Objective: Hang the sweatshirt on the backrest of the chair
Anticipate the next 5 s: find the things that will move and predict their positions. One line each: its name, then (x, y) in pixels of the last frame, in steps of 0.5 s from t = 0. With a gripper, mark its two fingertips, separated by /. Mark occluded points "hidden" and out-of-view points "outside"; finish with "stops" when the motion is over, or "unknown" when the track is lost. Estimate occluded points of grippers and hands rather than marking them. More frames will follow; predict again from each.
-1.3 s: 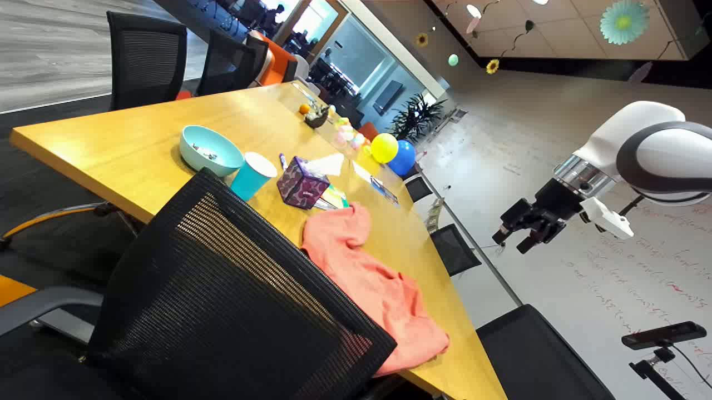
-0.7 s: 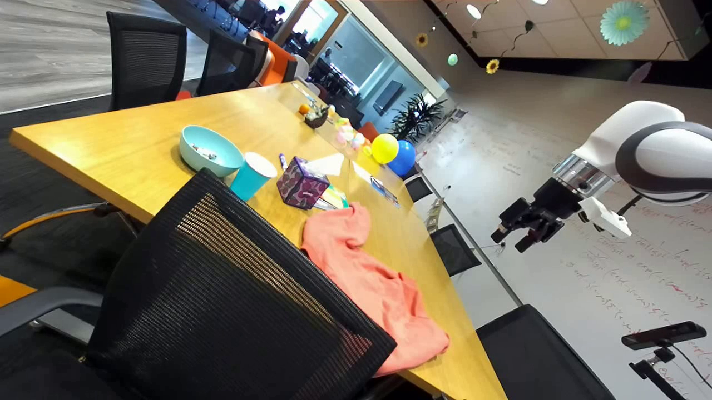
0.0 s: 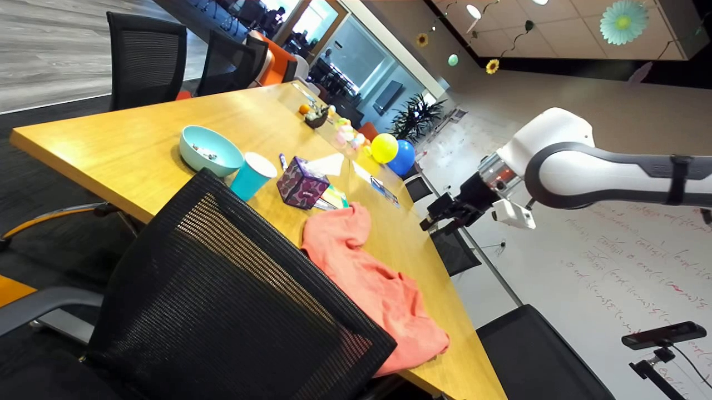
coral sweatshirt: (365, 296) (365, 296) (365, 296) (365, 296) (365, 296) (365, 296) (365, 296) (365, 296) (360, 295) (351, 292) (337, 280)
gripper: (442, 232)/(422, 228) (400, 241)/(378, 240) (394, 242)/(373, 241) (368, 250)/(345, 250) (349, 255)/(326, 255) (341, 261)/(317, 260) (333, 268)/(314, 268) (328, 267)/(322, 267) (323, 264)/(321, 264) (321, 247)/(319, 247) (336, 224)/(334, 225)

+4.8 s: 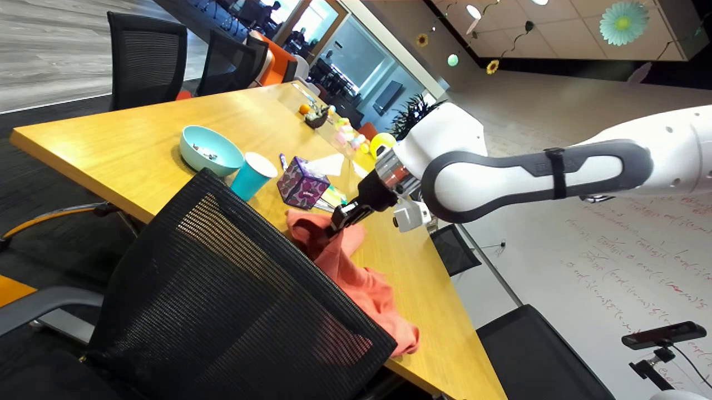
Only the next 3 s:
coral sweatshirt: (344, 289) (326, 267) (334, 235) (324, 239) (311, 249) (263, 287) (240, 307)
gripper: (329, 234)/(327, 235) (351, 205)/(350, 206) (405, 162)/(404, 164) (467, 114)/(466, 116) (412, 163)/(412, 167) (307, 273)/(307, 279) (289, 286)/(290, 331)

